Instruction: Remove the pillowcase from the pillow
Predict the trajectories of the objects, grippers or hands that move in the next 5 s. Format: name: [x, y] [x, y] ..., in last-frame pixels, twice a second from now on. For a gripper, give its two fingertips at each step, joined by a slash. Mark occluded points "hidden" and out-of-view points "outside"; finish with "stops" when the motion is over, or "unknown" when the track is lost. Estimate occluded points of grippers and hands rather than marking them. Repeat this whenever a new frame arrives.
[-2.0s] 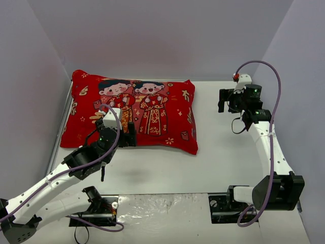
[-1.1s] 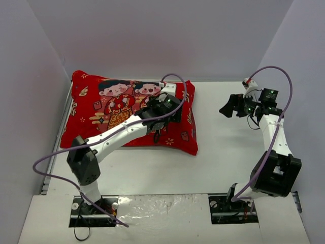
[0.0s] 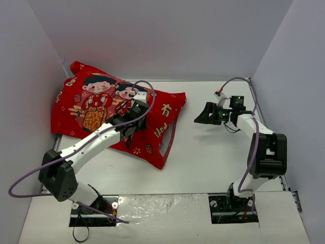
robot's left gripper: [141, 122]/[143, 122] [160, 113]/[176, 121] [164, 124]/[173, 136] [163, 125]/[168, 136] [162, 127]/[163, 130] [166, 116]/[167, 117] [158, 115]/[159, 116] [164, 116]/[165, 116] [160, 114]/[161, 114] [161, 111]/[162, 111] [162, 105]/[163, 105]
robot's right gripper: [194, 121]/[203, 121] [192, 119]/[199, 121] [202, 115]/[210, 119] [207, 115]/[214, 119] [207, 115]/[214, 119] [200, 117]/[206, 120] [185, 107]/[189, 113] [176, 114]/[181, 119] [169, 123]/[174, 127] [161, 115]/[165, 124] [158, 115]/[160, 120]

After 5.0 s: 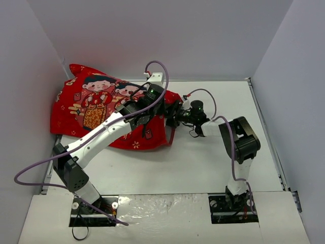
red patterned pillowcase: [115, 110] [134, 109] [162, 114] [168, 114] [169, 114] [163, 114] [159, 116] [134, 122] [134, 123] [133, 123] [142, 121]
white pillow: [115, 111] [135, 110] [164, 114] [170, 114] [171, 114] [169, 115] [167, 117] [141, 123] [137, 123] [136, 123] [146, 122]
robot's left gripper: [162, 105]/[163, 105] [155, 108]/[166, 108] [95, 105]/[112, 97] [104, 115]/[116, 107] [111, 115]/[112, 114] [86, 113]/[87, 112] [81, 120]/[81, 120] [55, 118]/[56, 118] [81, 113]/[82, 112] [84, 116]/[84, 116] [96, 118]/[97, 118]
robot's right gripper: [158, 115]/[160, 121] [181, 107]/[181, 108] [208, 115]/[209, 115] [215, 116]/[215, 116] [215, 115]/[216, 115] [223, 110]/[224, 111] [226, 110]/[227, 110] [263, 112]/[263, 113] [201, 119]/[210, 120] [186, 124]/[192, 129] [183, 118]/[183, 119]

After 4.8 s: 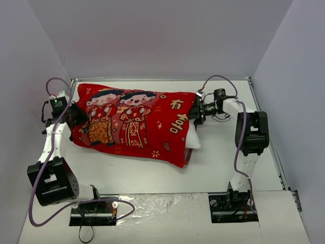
red patterned pillowcase: [133, 122] [153, 121] [163, 118] [164, 118] [160, 116] [154, 109] [155, 102] [156, 110] [154, 115] [157, 117] [154, 116]
white pillow: [136, 123] [157, 121] [170, 119] [170, 119] [166, 116] [160, 109] [160, 102] [162, 110] [169, 115] [183, 114] [184, 113]
robot's left gripper: [89, 117]/[90, 117] [102, 125]/[103, 125] [96, 109]/[108, 99] [119, 87]/[131, 79] [131, 88]/[131, 87] [100, 75]/[100, 74] [95, 98]/[95, 97] [81, 109]/[82, 108] [78, 108]/[78, 107] [72, 109]/[73, 108] [69, 107]/[70, 106]
robot's right gripper: [183, 120]/[186, 125] [202, 113]/[202, 114] [221, 129]/[222, 129] [220, 130]/[221, 129] [218, 127]/[220, 126] [210, 97]/[212, 95] [211, 114]/[212, 113] [217, 119]/[218, 117] [229, 122]/[230, 121] [239, 119]/[240, 118] [241, 119]/[243, 119]

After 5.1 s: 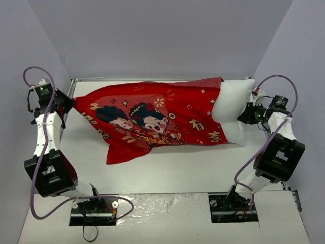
red patterned pillowcase: [153, 116] [152, 109] [152, 107] [152, 107] [147, 108] [138, 108] [130, 109] [129, 110] [129, 108] [130, 97] [107, 104]
white pillow: [184, 113] [176, 100] [173, 97] [172, 97] [176, 100] [182, 102] [178, 106] [171, 111] [170, 107] [187, 95] [154, 108]
robot's left gripper: [73, 104]/[74, 103] [78, 88]/[92, 81] [117, 130]/[132, 129] [124, 130]/[139, 133] [120, 125]/[121, 125] [71, 117]/[72, 116] [67, 94]/[68, 93] [74, 92]/[75, 92] [71, 91]/[72, 91] [61, 80]/[62, 79] [48, 81]/[49, 80]
robot's right gripper: [239, 119]/[240, 119] [233, 88]/[250, 85] [224, 104]/[238, 98] [223, 107]/[231, 100] [226, 101]/[227, 100] [233, 97]/[234, 96] [234, 100]/[247, 89] [171, 127]/[176, 107] [180, 127]/[185, 115] [212, 89]/[213, 88] [268, 76]/[269, 76]

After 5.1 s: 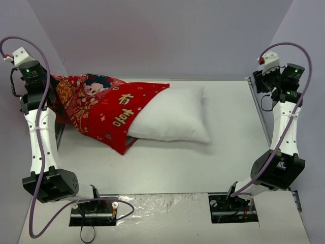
red patterned pillowcase: [101, 107] [98, 110] [94, 112] [94, 113] [118, 115] [136, 116] [136, 116] [134, 117] [133, 117] [132, 111] [131, 94]
white pillow: [144, 112] [131, 121] [131, 121] [132, 120] [157, 120] [176, 120] [176, 120] [176, 120] [175, 120] [178, 114] [187, 98]
robot's left gripper: [48, 80]/[49, 79] [76, 95]/[89, 87] [92, 67]/[111, 64] [109, 88]/[126, 85] [89, 96]/[103, 86] [110, 98]/[120, 87] [112, 101]/[117, 86] [108, 91]/[113, 75] [118, 105]/[123, 91] [121, 95]/[122, 94] [88, 70]/[88, 70]
robot's right gripper: [257, 81]/[264, 78] [187, 89]/[201, 87] [180, 105]/[190, 116] [180, 107]/[181, 107] [218, 108]/[219, 108] [218, 108]/[219, 107] [218, 108]/[219, 107] [217, 108]/[218, 107] [217, 108]/[217, 107] [218, 106]/[219, 105] [240, 83]/[241, 83]

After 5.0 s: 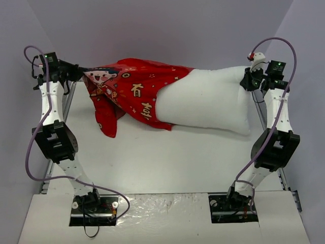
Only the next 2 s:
red patterned pillowcase: [131, 93] [122, 100] [101, 104] [105, 104] [106, 112]
white pillow: [187, 97] [197, 109] [204, 112] [200, 109] [200, 110]
robot's left gripper: [86, 70]/[86, 70] [72, 78]/[72, 77] [66, 68]/[67, 67] [111, 71]/[111, 71] [121, 122]/[135, 120]
robot's right gripper: [241, 83]/[243, 83] [259, 98]/[260, 98] [253, 98]/[260, 96] [228, 85]/[242, 74] [202, 94]/[216, 85]

